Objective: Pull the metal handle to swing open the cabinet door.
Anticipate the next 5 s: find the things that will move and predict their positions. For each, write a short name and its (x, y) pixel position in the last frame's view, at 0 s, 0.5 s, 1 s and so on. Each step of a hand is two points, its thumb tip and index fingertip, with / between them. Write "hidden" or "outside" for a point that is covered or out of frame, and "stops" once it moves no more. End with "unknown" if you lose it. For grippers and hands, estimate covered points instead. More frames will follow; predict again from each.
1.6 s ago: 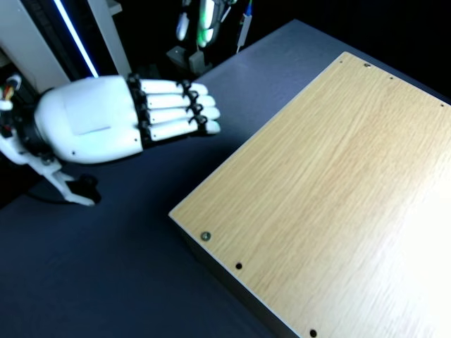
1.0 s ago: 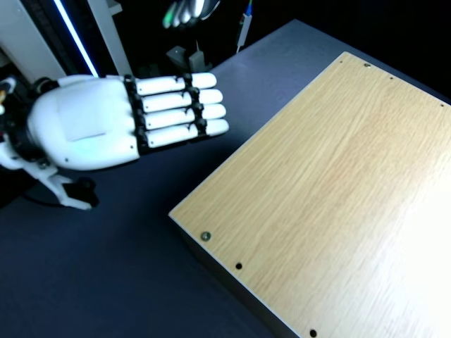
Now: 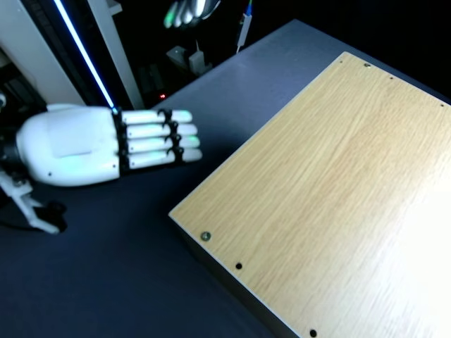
left robot hand: (129, 114)/(192, 116) (133, 131)/(192, 145) (137, 149)/(193, 174) (141, 166)/(194, 203) (143, 168)/(188, 212) (146, 170)/(183, 221) (151, 170)/(181, 226) (160, 168)/(185, 224) (176, 154)/(199, 210) (186, 162)/(202, 215) (192, 164)/(204, 216)

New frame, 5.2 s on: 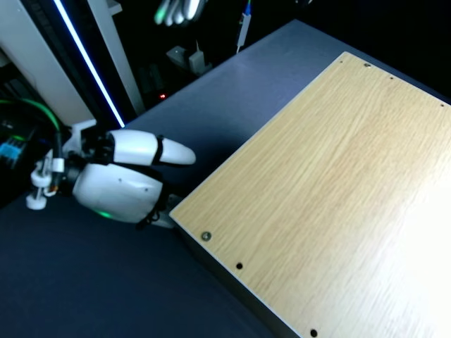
left robot hand: (195, 159)/(208, 211) (193, 156)/(205, 208) (188, 153)/(198, 204) (177, 149)/(186, 199) (166, 146)/(176, 196) (151, 151)/(173, 202) (136, 157)/(169, 208) (125, 169)/(157, 221) (129, 184)/(164, 242) (143, 187)/(178, 248) (150, 181)/(183, 240)
right robot hand: (163, 10)/(158, 23) (159, 4)/(150, 12) (175, 8)/(168, 17) (221, 27)/(224, 46) (262, 43)/(273, 70) (281, 45)/(295, 71) (297, 46)/(313, 72) (303, 44)/(322, 66) (315, 43)/(340, 61) (320, 47)/(347, 61) (320, 53)/(344, 65)

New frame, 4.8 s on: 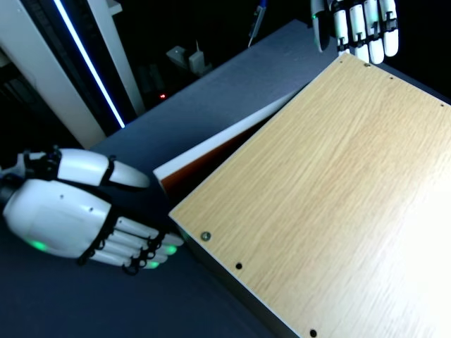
red-brown cabinet door with white edge: (241, 165) (240, 162) (239, 159) (238, 154) (239, 145) (240, 136) (240, 129) (240, 121) (243, 110) (247, 99) (251, 92)
left robot hand: (149, 183)/(183, 242) (153, 179)/(183, 237) (157, 174)/(182, 231) (161, 167)/(185, 222) (168, 148)/(200, 198) (174, 129)/(214, 175) (177, 112)/(225, 155) (170, 91)/(223, 130) (160, 78)/(214, 109) (154, 68)/(208, 90) (149, 55)/(204, 72)
right robot hand: (321, 51)/(345, 64) (319, 55)/(342, 67) (317, 58)/(338, 70) (316, 60)/(337, 72) (320, 57)/(343, 69) (324, 54)/(349, 66) (327, 52)/(354, 65) (330, 52)/(358, 64) (332, 51)/(362, 64) (333, 47)/(366, 62) (334, 44)/(371, 61)

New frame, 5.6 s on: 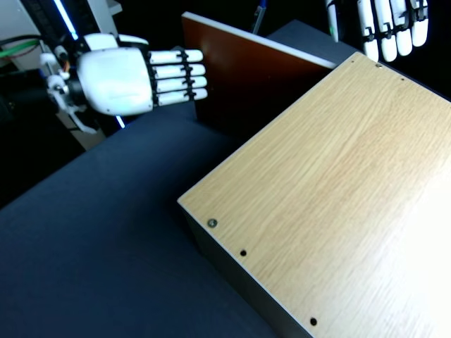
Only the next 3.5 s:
red-brown cabinet door with white edge: (257, 84) (261, 81) (266, 78) stops
left robot hand: (148, 43)/(203, 55) (152, 36)/(205, 46) (156, 30)/(209, 37) (174, 74)/(224, 93) (186, 104)/(235, 130) (189, 112)/(239, 140) (191, 119)/(243, 150) (192, 124)/(245, 156)
right robot hand: (336, 42)/(373, 61) (345, 36)/(384, 57) (354, 30)/(395, 52) (354, 28)/(397, 49) (352, 23)/(394, 42) (348, 14)/(384, 28) (343, 5)/(374, 13) (340, 0)/(369, 4)

